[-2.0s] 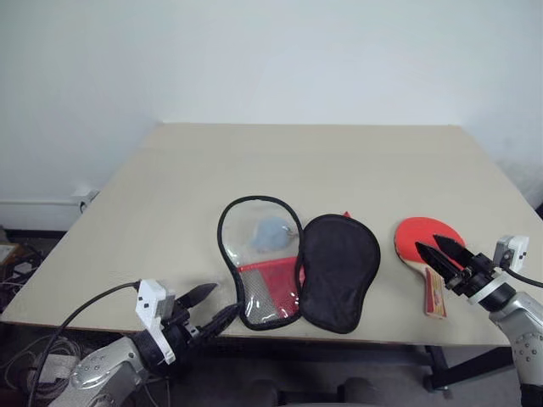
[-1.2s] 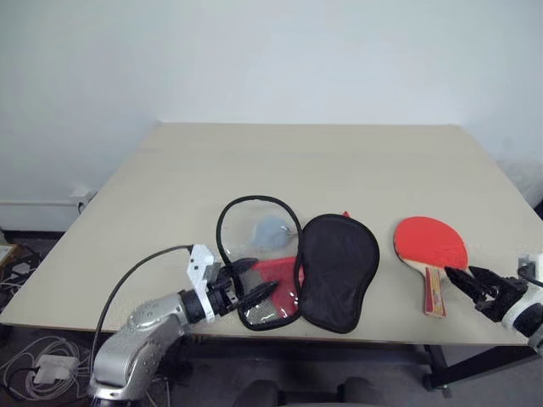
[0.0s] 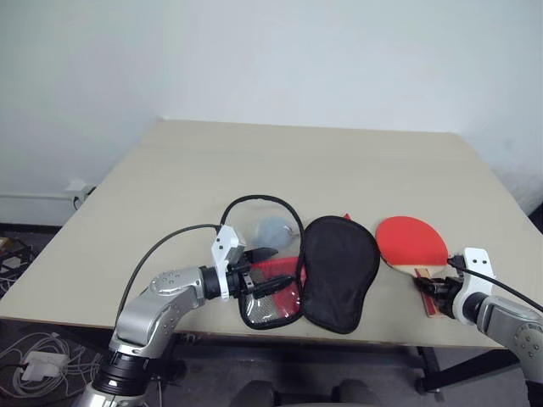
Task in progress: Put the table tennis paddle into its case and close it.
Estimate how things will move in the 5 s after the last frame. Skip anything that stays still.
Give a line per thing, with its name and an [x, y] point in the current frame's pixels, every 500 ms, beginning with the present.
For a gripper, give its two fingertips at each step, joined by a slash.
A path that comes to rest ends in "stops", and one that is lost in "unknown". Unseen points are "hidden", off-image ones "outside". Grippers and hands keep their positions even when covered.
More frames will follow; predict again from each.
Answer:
red table tennis paddle: [416, 255] [443, 213] [398, 228] [353, 244] [333, 252] stops
left gripper: [278, 251]/[294, 278] [277, 250]/[296, 276] [281, 249]/[299, 273] [285, 247]/[302, 271] [286, 248]/[302, 273] [283, 254]/[300, 279] [278, 256]/[294, 281] [269, 252]/[285, 276] [213, 252]/[231, 275] [201, 256]/[219, 279] [265, 261]/[280, 285]
right gripper: [413, 280]/[427, 281] [438, 242]/[451, 244] [393, 254]/[405, 255] [349, 266]/[360, 265] [327, 271]/[339, 269] [328, 274]/[339, 270] [328, 273]/[340, 269] [347, 219]/[368, 221] [362, 218]/[385, 216] [373, 199]/[397, 197] [389, 165]/[414, 168]

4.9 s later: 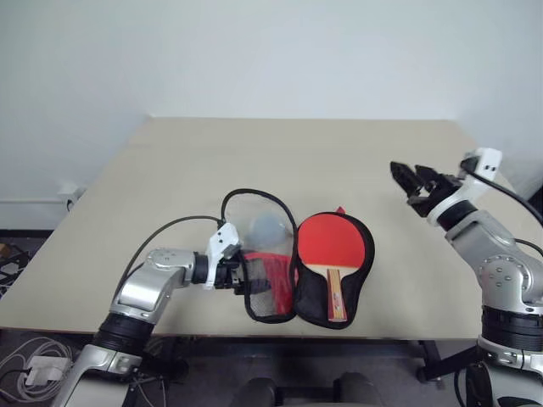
red table tennis paddle: [332, 255] [337, 255] [337, 255] [337, 255] [337, 255] [337, 255] [339, 258] [355, 264] [373, 277] stops
red and black paddle case: [299, 259] [317, 259] [336, 267] [336, 267] [337, 267] [337, 267] [338, 270] [357, 275] [377, 289] stops
blue plush zipper charm: [268, 231] [268, 231] [268, 231] [268, 231] [268, 231] [268, 231] [269, 231] [283, 232] [308, 238] stops
left gripper: [256, 262]/[271, 285] [301, 255]/[315, 283] [311, 259]/[319, 292] [321, 267]/[328, 287] [331, 275]/[336, 283] [322, 281]/[327, 286] [321, 292]/[325, 296] [350, 305]/[353, 311] [376, 324]/[379, 330] [379, 311]/[382, 318] [358, 301]/[362, 307]
right gripper: [390, 162]/[415, 165] [385, 176]/[408, 177] [401, 164]/[424, 165] [399, 173]/[422, 175] [397, 181]/[420, 185] [400, 186]/[424, 191] [407, 188]/[432, 195] [414, 187]/[440, 196] [418, 188]/[444, 197] [418, 190]/[445, 198] [412, 192]/[439, 199]

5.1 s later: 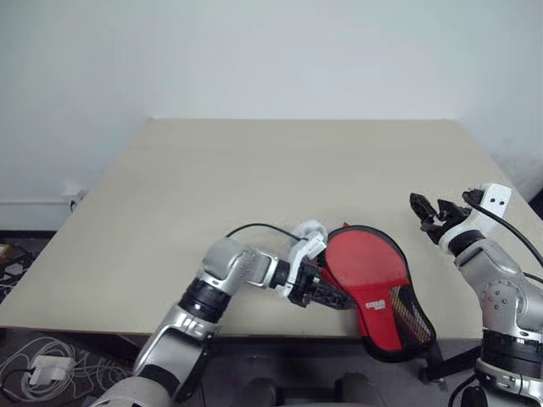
blue plush zipper charm: [307, 238] [307, 238] [307, 238] [308, 234] [308, 226] [315, 218] [328, 206] [340, 194] [353, 205] [359, 218] [359, 233]
left gripper: [353, 299]/[356, 305] [316, 242]/[324, 254] [292, 225]/[308, 242] [303, 231]/[314, 247] [306, 229]/[310, 235] [314, 223]/[317, 227] [327, 212]/[330, 216] [340, 200]/[343, 204] [348, 204]/[355, 216] [349, 209]/[362, 229] [344, 212]/[359, 234]
right gripper: [411, 192]/[438, 199] [362, 244]/[386, 238] [343, 250]/[369, 243] [341, 253]/[367, 243] [340, 259]/[366, 248] [338, 261]/[364, 250] [338, 265]/[364, 253] [338, 268]/[363, 255] [337, 268]/[363, 255] [337, 267]/[362, 254] [344, 269]/[371, 255]

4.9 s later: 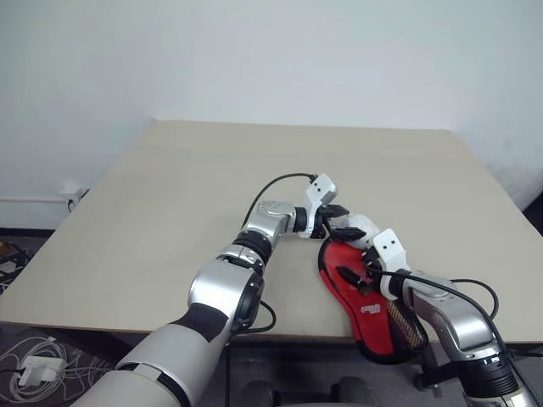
red table tennis paddle: [367, 276] [372, 279] [372, 279] [372, 279] [372, 279] [372, 279] [376, 279] [378, 279] [381, 281] [385, 285] [387, 287]
red and black paddle case: [372, 293] [376, 296] [376, 296] [376, 296] [376, 296] [376, 296] [380, 296] [382, 296] [385, 298] [389, 302] [390, 304]
blue plush zipper charm: [359, 232] [361, 235] [361, 235] [356, 234] [353, 236] [354, 233] [367, 219] [406, 217] [447, 251] [477, 301] [483, 333]
left gripper: [350, 212]/[367, 233] [321, 211]/[330, 235] [355, 244]/[362, 276] [353, 255]/[364, 288] [355, 259]/[367, 293] [356, 259]/[369, 293] [360, 259]/[371, 293] [361, 259]/[372, 294] [364, 261]/[375, 296] [368, 265]/[379, 300] [369, 267]/[380, 302]
right gripper: [335, 266]/[361, 254] [382, 279]/[407, 259] [377, 231]/[404, 221] [360, 233]/[384, 227] [350, 236]/[370, 231] [356, 231]/[367, 226] [372, 217]/[378, 214] [412, 214]/[417, 211] [456, 248]/[462, 244] [490, 301]/[499, 294] [495, 339]/[506, 329]

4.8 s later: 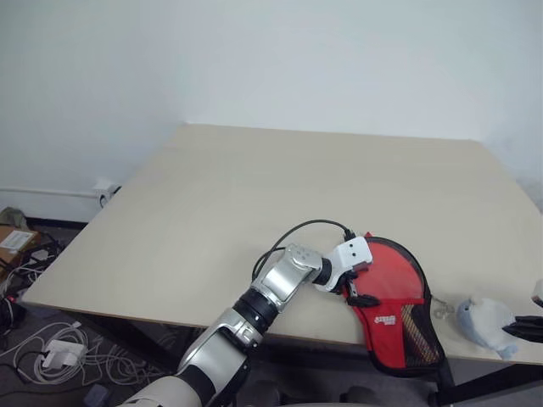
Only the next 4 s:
blue plush zipper charm: [487, 325] [476, 346] [465, 367] [467, 336] [462, 318] [456, 305] [468, 338] [470, 374] [432, 387]
right gripper: [501, 328]/[513, 318] [485, 356]/[494, 347] [469, 383]/[475, 376] [474, 380]/[484, 344] [462, 346]/[476, 314] [445, 307]/[463, 290] [459, 341]/[474, 328] [472, 372]/[481, 362] [462, 330]/[476, 314]

